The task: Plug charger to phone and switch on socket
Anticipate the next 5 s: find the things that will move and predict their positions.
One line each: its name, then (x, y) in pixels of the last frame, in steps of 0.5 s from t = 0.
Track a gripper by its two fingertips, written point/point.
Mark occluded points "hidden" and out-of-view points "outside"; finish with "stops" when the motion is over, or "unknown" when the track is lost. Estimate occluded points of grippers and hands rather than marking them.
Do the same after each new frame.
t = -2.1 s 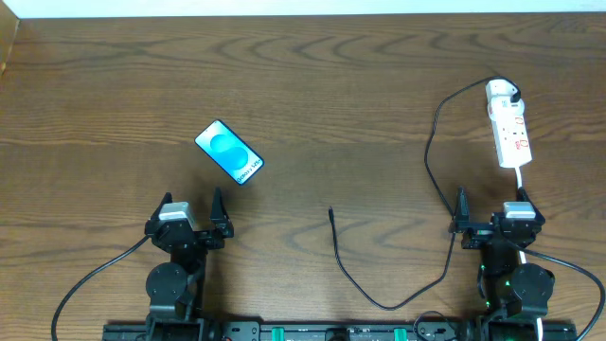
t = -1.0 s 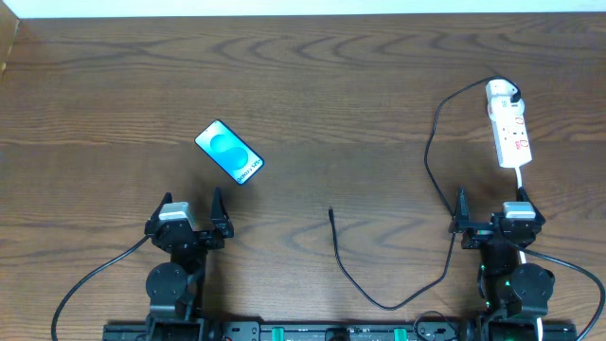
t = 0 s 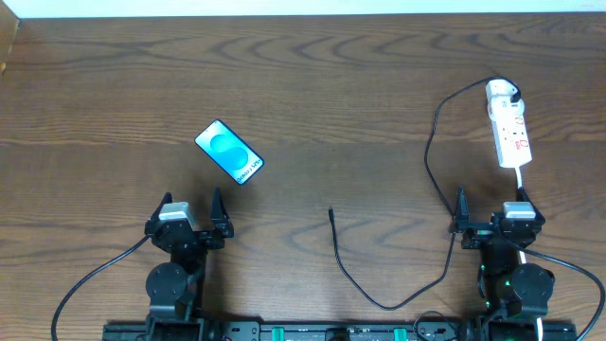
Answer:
robot's left gripper: (164, 198)/(214, 197) (164, 198)/(214, 197) (164, 198)/(214, 197) (164, 198)/(214, 197) (164, 198)/(214, 197) (165, 198)/(214, 197) (153, 164)/(207, 161) (150, 137)/(200, 121) (169, 135)/(216, 118) (172, 136)/(215, 111) (187, 142)/(225, 117)

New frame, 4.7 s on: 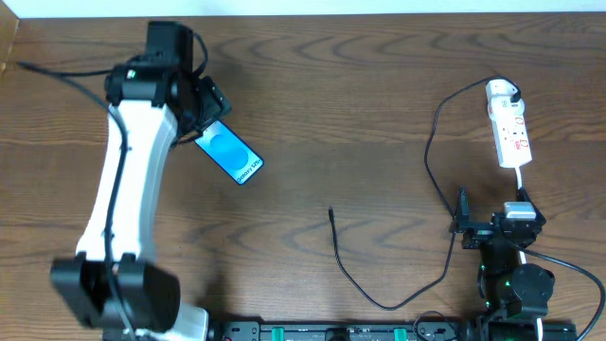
robot's left gripper: (177, 129)/(218, 103) (201, 139)/(218, 128) (193, 147)/(229, 115) (207, 150)/(242, 118) (214, 162)/(248, 133) (211, 164)/(245, 136) stops

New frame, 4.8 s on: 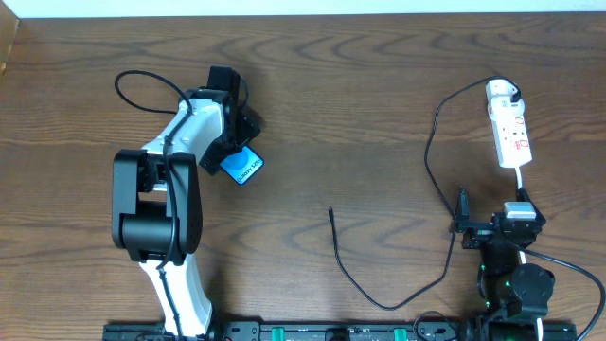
blue-screen smartphone: (229, 152) (229, 152) (229, 152) (229, 152) (229, 152) (229, 153) (227, 154) (227, 154) (227, 154) (228, 156) (248, 150)
robot's left gripper: (215, 167)/(247, 140) (215, 167)/(248, 140) (215, 167)/(248, 140) (215, 166)/(245, 140) (215, 166)/(245, 140) (215, 166)/(243, 143) (216, 166)/(241, 144) (217, 164)/(240, 145) (217, 164)/(240, 145) (217, 164)/(240, 144) (216, 149)/(240, 127)

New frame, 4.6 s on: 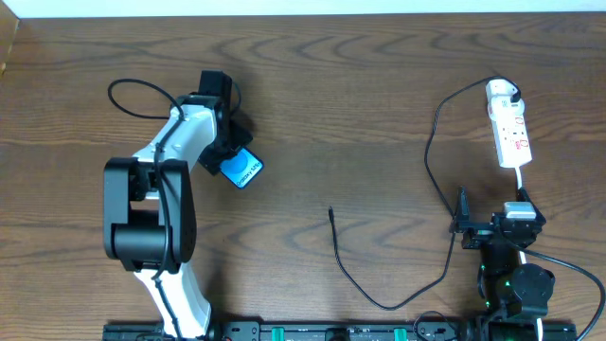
blue-screen smartphone: (228, 156) (253, 149) (278, 142) (303, 134) stops
robot's left gripper: (218, 166)/(241, 146) (221, 148)/(244, 125) (275, 153)/(288, 122) (305, 155)/(310, 117) stops

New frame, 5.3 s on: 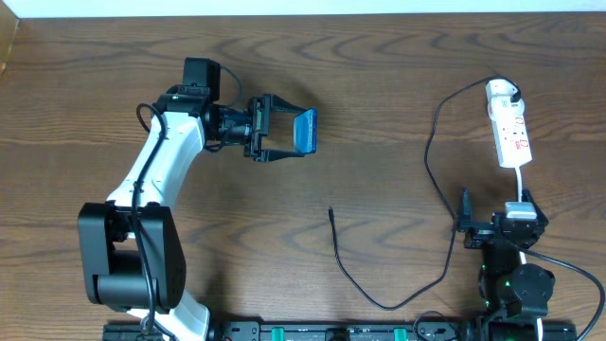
blue-screen smartphone: (305, 132) (305, 132) (305, 133) (304, 133) (299, 134) (301, 144) (303, 149) (314, 156) (320, 156) stops
robot's left gripper: (307, 155)/(311, 117) (307, 155)/(311, 117) (307, 155)/(311, 117) (306, 155)/(310, 117) (302, 155)/(306, 118) (302, 163)/(310, 129) (307, 168)/(314, 135) (321, 176)/(329, 143) (327, 176)/(335, 142) stops
robot's right gripper: (465, 189)/(521, 190) (526, 177)/(597, 193) (564, 131)/outside (453, 70)/(498, 73) (390, 96)/(408, 112) (350, 118)/(371, 127) (326, 140)/(349, 142) (310, 156)/(338, 153) (317, 155)/(334, 153) (319, 155)/(330, 154) (319, 157)/(326, 156)

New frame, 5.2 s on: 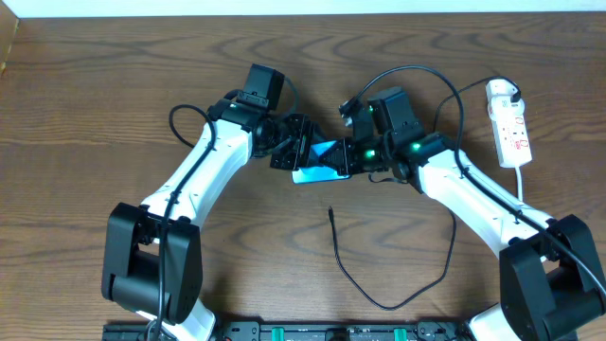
blue-screen smartphone: (320, 162) (352, 141) (365, 113) (359, 87) (351, 89) (349, 90) (348, 91) (335, 87) (316, 85) (278, 103) (257, 99)
robot's left gripper: (330, 167)/(334, 148) (344, 144)/(350, 121) (348, 138)/(360, 93) (336, 99)/(343, 55) (342, 100)/(349, 57) (341, 96)/(346, 68) (341, 87)/(343, 75) (341, 83)/(342, 81) (300, 67)/(300, 66) (280, 82)/(280, 81) (257, 77)/(258, 76)
robot's right gripper: (323, 159)/(323, 159) (348, 140)/(348, 140) (395, 92)/(395, 92) (367, 85)/(367, 85) (362, 86)/(362, 87) (358, 87)/(358, 88) (353, 89)/(353, 89) (351, 85)/(351, 93) (381, 48)/(376, 89) (362, 84)/(370, 117) (315, 190)/(356, 201)

